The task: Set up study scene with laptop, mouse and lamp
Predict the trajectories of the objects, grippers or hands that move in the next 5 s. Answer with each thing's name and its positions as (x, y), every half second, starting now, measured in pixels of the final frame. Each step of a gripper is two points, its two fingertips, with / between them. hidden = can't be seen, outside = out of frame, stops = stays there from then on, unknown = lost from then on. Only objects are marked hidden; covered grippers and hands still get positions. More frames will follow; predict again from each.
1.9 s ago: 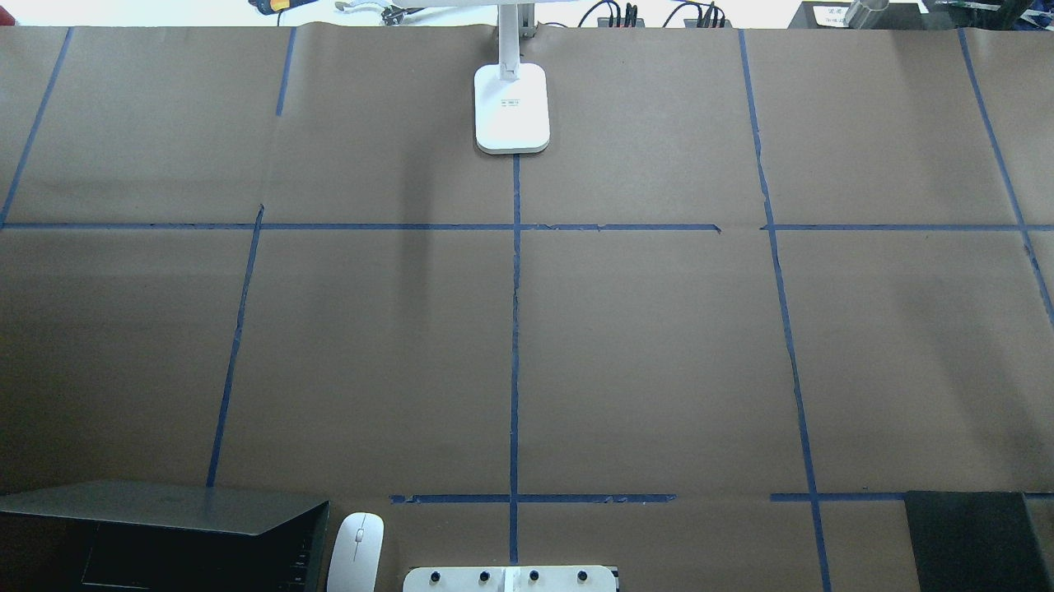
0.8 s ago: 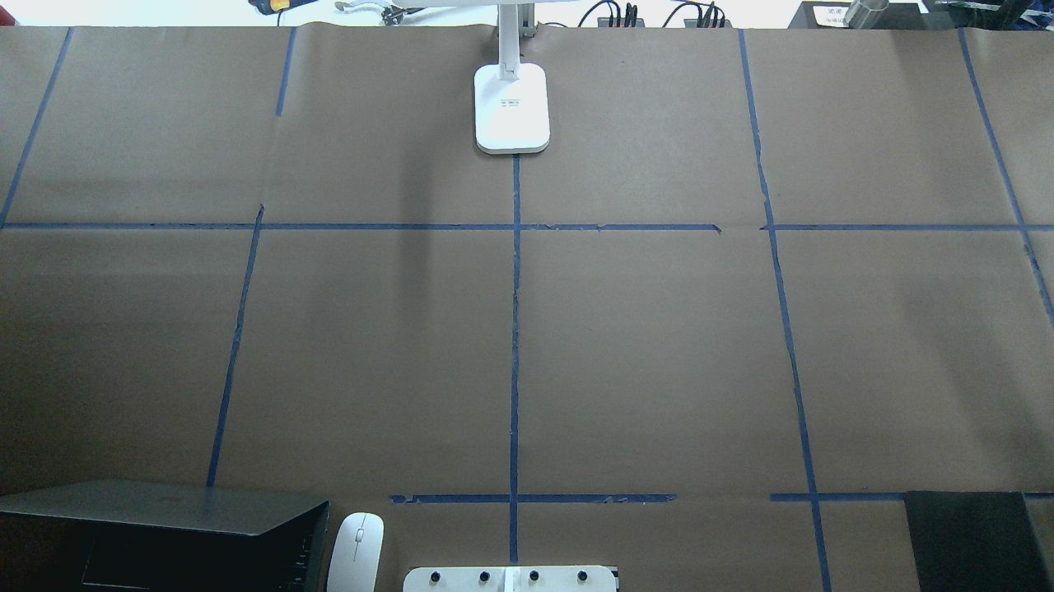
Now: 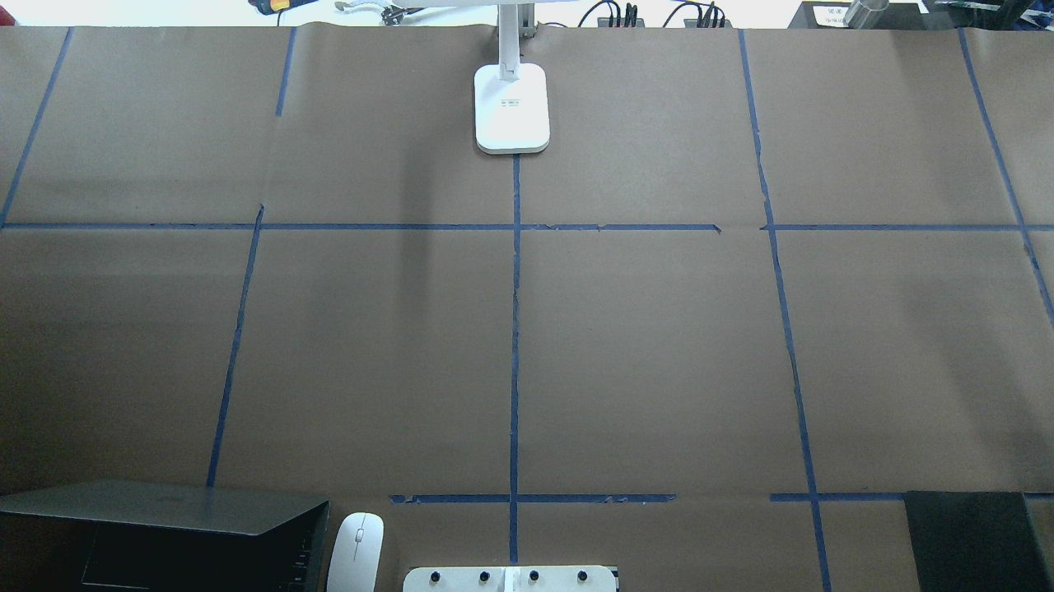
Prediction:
grey laptop: (173, 551) (173, 551) (173, 551) (173, 551) (173, 551) (173, 551) (173, 551) (174, 555) (171, 562) (168, 551) (185, 467)
robot's left gripper: outside outside outside/(77, 383) (39, 477)/(125, 409) (68, 531)/(144, 450) (48, 568)/(123, 483) (62, 581)/(131, 498) (85, 568)/(125, 517) (103, 539)/(112, 527) (71, 450)/(73, 445) (82, 354)/(84, 351)

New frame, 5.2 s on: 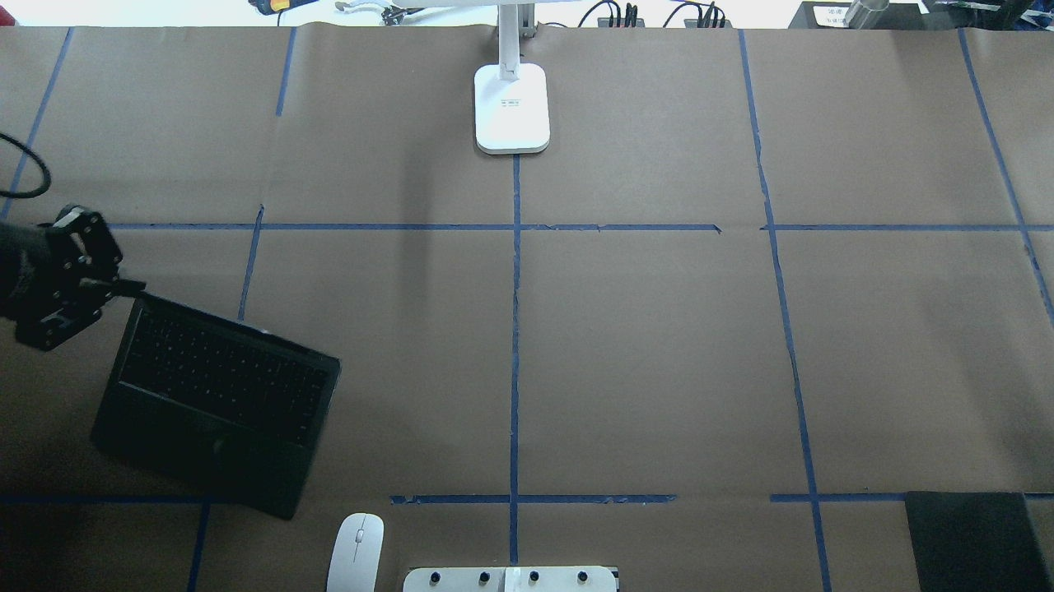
grey laptop: (217, 403) (320, 287) (411, 259) (488, 223) (489, 209) (472, 213) stops
robot's left gripper: (139, 289)/(140, 286) (274, 174)/(275, 172) (387, 147)/(387, 144) (487, 120)/(487, 117) (476, 121)/(476, 118) (458, 132)/(458, 124) (458, 152)/(461, 94) (403, 217)/(422, 147) (373, 241)/(399, 167) stops
robot's right gripper: outside outside outside outside outside outside outside (1026, 288)/outside (1027, 373)/outside (1033, 463)/outside (991, 491)/(1048, 494)

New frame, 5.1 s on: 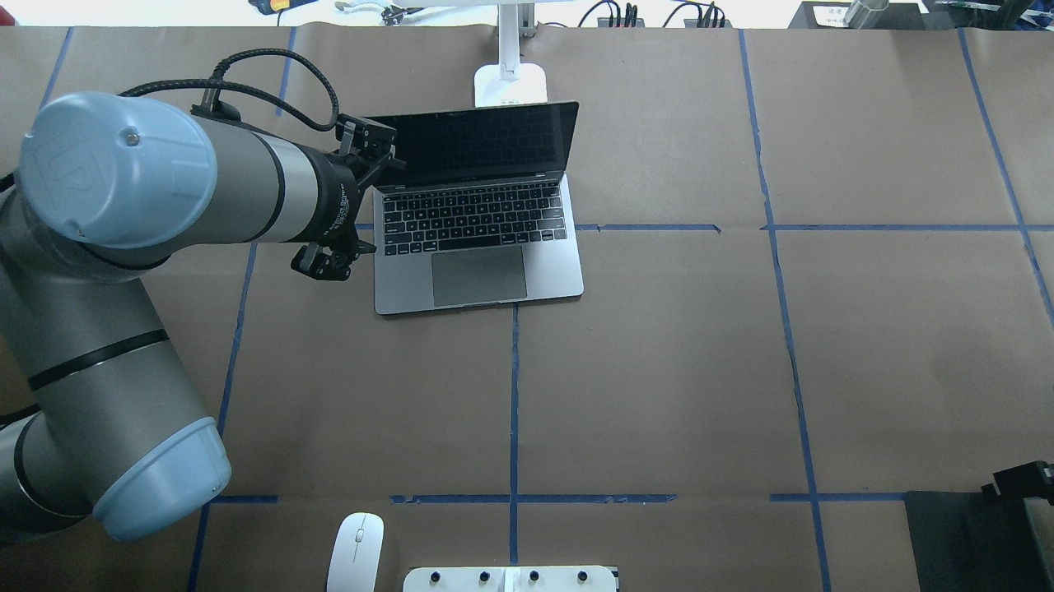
black mouse pad: (978, 554) (978, 554) (980, 553) (937, 543) (792, 447) (639, 362) (594, 276) (593, 235) (654, 250) (676, 252) (691, 250)
robot's right gripper: (987, 493)/(1045, 496) (980, 512)/(1032, 511) (1004, 520)/(1025, 520) (966, 499)/(967, 498) (820, 406)/(821, 406) (647, 308)/(648, 308) (590, 227)/(591, 227) (591, 183)/(591, 184) (671, 202)/(672, 202) (699, 210)/(700, 210) (707, 204)/(710, 204)

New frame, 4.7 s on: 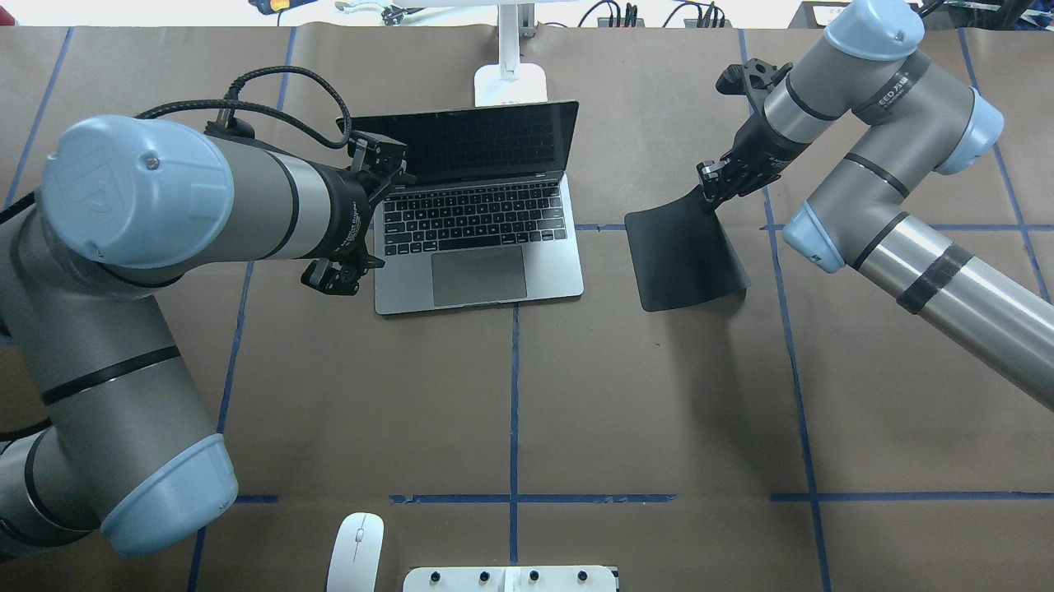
white computer mouse: (354, 556) (354, 556) (354, 556) (354, 556) (354, 556) (354, 556) (354, 556) (354, 556) (354, 556) (360, 557) (376, 542)
robot's left gripper: (379, 258)/(407, 181) (379, 257)/(407, 181) (378, 267)/(407, 192) (370, 387)/(420, 330) (322, 510)/(395, 488) (319, 568)/(393, 566) (325, 570)/(397, 576) (326, 564)/(397, 571) (329, 559)/(397, 566) (334, 551)/(395, 557) (347, 541)/(392, 544)
robot's right gripper: (705, 208)/(705, 208) (697, 198)/(715, 198) (713, 142)/(763, 152) (803, 111)/(857, 127) (837, 112)/(891, 129) stops

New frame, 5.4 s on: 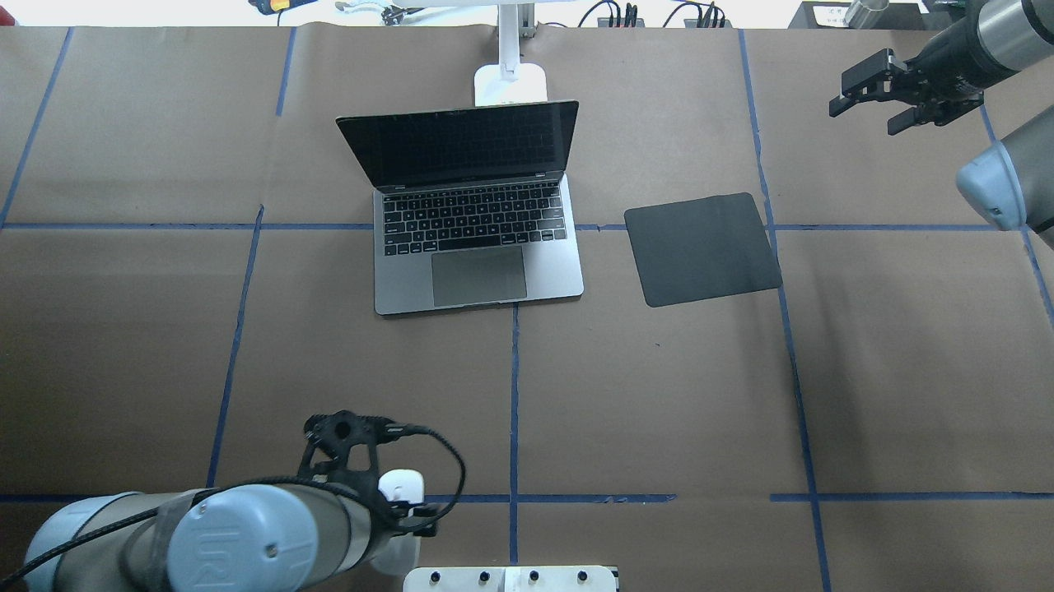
white computer mouse: (395, 521) (500, 448) (590, 384) (651, 340) (694, 299) (689, 260) (685, 240) (682, 236) stops
robot's left gripper: (378, 511)/(424, 513) (481, 445)/(528, 447) (578, 364)/(623, 367) (654, 322)/(696, 324) (673, 292)/(714, 293) (664, 248)/(704, 246) (655, 231)/(699, 227) (652, 231)/(713, 225) (655, 200)/(718, 189) (588, 187)/(653, 172) (404, 214)/(471, 211)
robot's right gripper: (833, 112)/(887, 129) (835, 115)/(888, 132) (838, 119)/(891, 136) (840, 121)/(894, 138) (842, 125)/(895, 142) (839, 138)/(892, 154) (829, 150)/(883, 164) (822, 156)/(876, 170) (825, 154)/(879, 168) (889, 142)/(944, 157) (1000, 159)/outside

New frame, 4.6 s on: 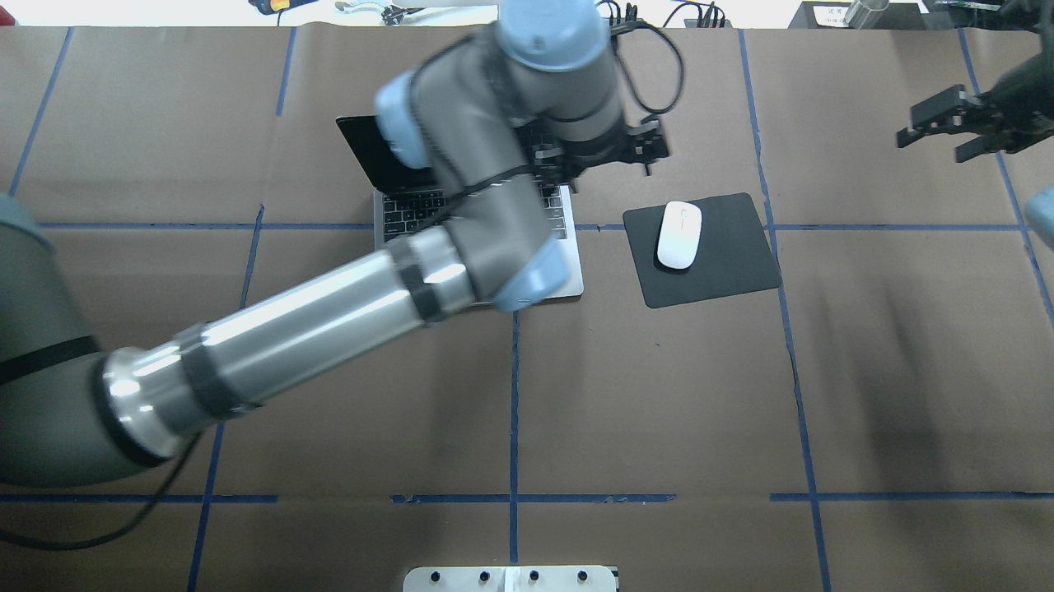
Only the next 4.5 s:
robot's left gripper: (573, 189)/(639, 174) (382, 216)/(448, 215) (146, 216)/(204, 234) outside outside outside outside outside stops
robot's right gripper: (900, 143)/(955, 157) (1011, 163)/outside outside outside outside outside outside stops

